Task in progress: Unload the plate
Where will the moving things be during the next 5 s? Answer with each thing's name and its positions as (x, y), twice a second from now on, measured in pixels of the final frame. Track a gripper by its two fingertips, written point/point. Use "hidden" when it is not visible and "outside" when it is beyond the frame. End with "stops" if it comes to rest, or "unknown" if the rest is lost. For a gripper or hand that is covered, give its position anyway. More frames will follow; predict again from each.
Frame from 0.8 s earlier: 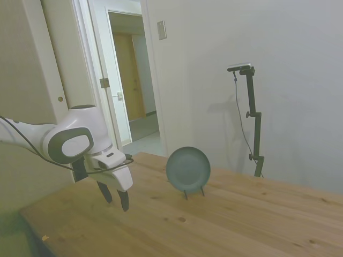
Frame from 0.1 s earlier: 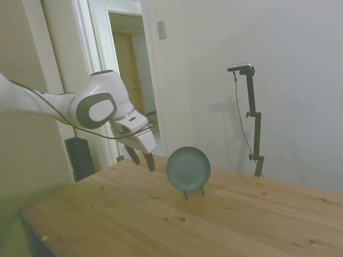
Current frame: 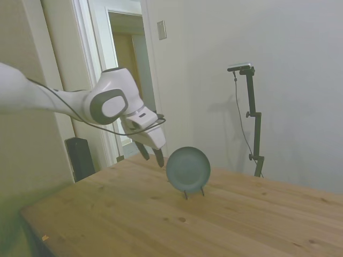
teal plate: (188, 170) (188, 170) (188, 170) (188, 170) (188, 170) (188, 170) (188, 170) (188, 167) (188, 157) (179, 137) (150, 143)
gripper: (160, 166)/(147, 159) (180, 147)/(167, 142) (183, 150)/(171, 144) (183, 154)/(172, 148) (182, 157)/(171, 150) (181, 155)/(170, 148) (179, 153)/(172, 149) (177, 152)/(175, 151) (175, 145)/(175, 145) (166, 121)/(166, 121) (134, 125)/(134, 125)

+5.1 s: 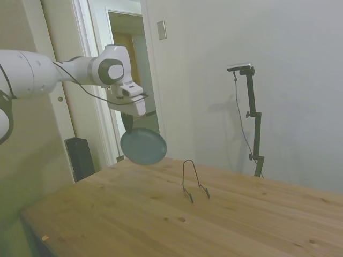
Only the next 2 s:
teal plate: (144, 146) (144, 186) (150, 193) (153, 198) (153, 199)
gripper: (130, 132)/(130, 132) (131, 171)/(131, 171) (137, 185)/(137, 185) (139, 186)/(139, 186) (140, 185)/(139, 185)

